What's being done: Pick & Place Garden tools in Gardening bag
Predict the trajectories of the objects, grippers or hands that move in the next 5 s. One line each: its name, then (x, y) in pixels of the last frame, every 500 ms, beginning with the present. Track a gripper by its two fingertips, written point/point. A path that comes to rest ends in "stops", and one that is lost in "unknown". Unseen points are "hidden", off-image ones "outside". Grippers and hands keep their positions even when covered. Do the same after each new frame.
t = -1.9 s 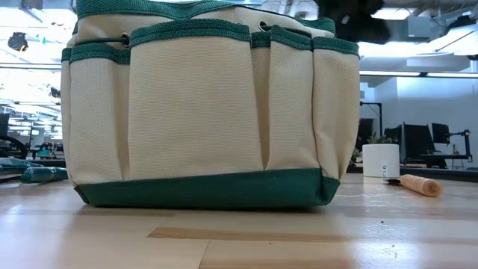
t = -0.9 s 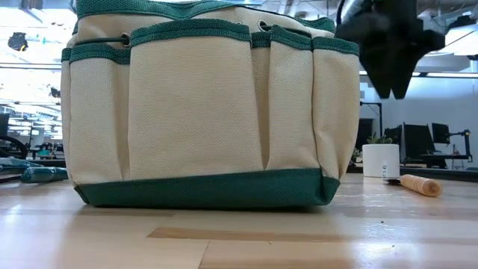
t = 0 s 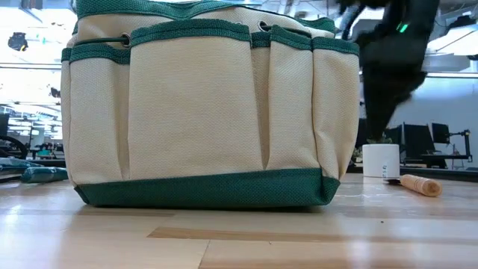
wooden-handled metal trowel: (409, 183) (409, 183) (409, 183) (402, 183) hidden hidden hidden hidden (308, 0) (280, 0) (255, 0)
robot's right gripper: (370, 139)/(370, 139) (436, 146)/(400, 147) (447, 175)/(399, 173) (432, 201)/(415, 198) (385, 142)/(379, 142) outside outside outside outside outside outside

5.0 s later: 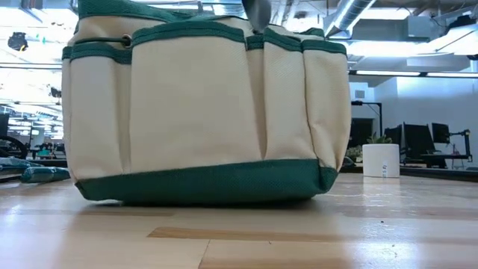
beige and green gardening bag: (205, 104) (211, 105) (217, 106) (203, 109) (205, 108) (205, 108) stops
wooden-handled metal trowel: (255, 0) (267, 0) (274, 2) (261, 28) (267, 26) (274, 26) (276, 26) (276, 26) (286, 46) (297, 46) (292, 61)
robot's right gripper: outside outside outside (239, 8)/(248, 14) outside/(253, 6) outside outside outside outside outside outside

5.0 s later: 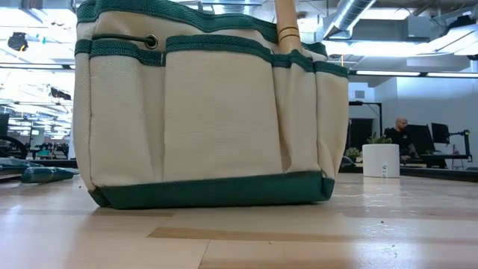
robot's left gripper: outside outside outside (210, 60)/(218, 52) (210, 128)/(218, 126) (204, 154)/(211, 156) (202, 170)/(205, 171) (215, 130)/(217, 130) (216, 5)/(219, 3) outside outside

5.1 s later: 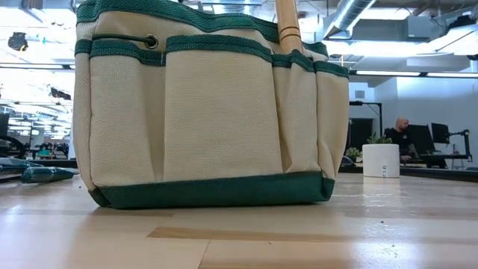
wooden-handled garden tool: hidden hidden hidden hidden hidden hidden hidden hidden (196, 0) (197, 0) (221, 0)

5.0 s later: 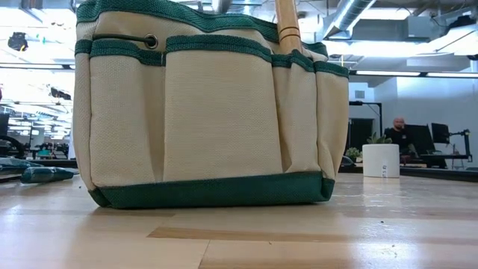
beige and green gardening bag: (208, 106) (208, 106) (208, 106) (208, 106) (209, 106) (206, 105) (190, 101) (186, 99) (184, 99) (172, 94) (167, 88)
wooden-handled metal trowel: (292, 61) (292, 61) (292, 61) (292, 61) (293, 61) (293, 59) (282, 47) (279, 45) (282, 43) (276, 37) (279, 32)
wooden-handled garden tool: (221, 0) (221, 0) (222, 0) (233, 21) (241, 33) (241, 39) hidden hidden hidden hidden hidden
robot's right gripper: outside outside outside outside outside outside/(225, 4) (225, 12)/(219, 18) (222, 27)/(217, 33) (217, 14)/(212, 20) (207, 36)/(201, 43) (201, 48)/(195, 56)

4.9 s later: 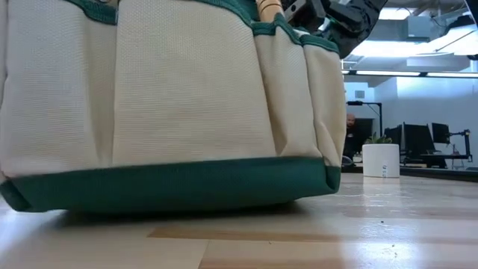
wooden-handled metal trowel: (277, 33) (289, 29) stops
robot's left gripper: outside outside outside outside outside (171, 76)/(171, 76) (158, 95)/(158, 94) (174, 138)/(186, 131) (176, 161)/(193, 154) (169, 185)/(185, 182) (176, 185)/(179, 184)
robot's right gripper: (200, 48)/(195, 55) (223, 36)/(203, 60) (259, 11)/(245, 37) (307, 27)/(301, 49) (316, 30)/(309, 53) (330, 60)/(327, 78) (367, 48)/(352, 69) (364, 46)/(354, 69) (359, 47)/(352, 70) stops

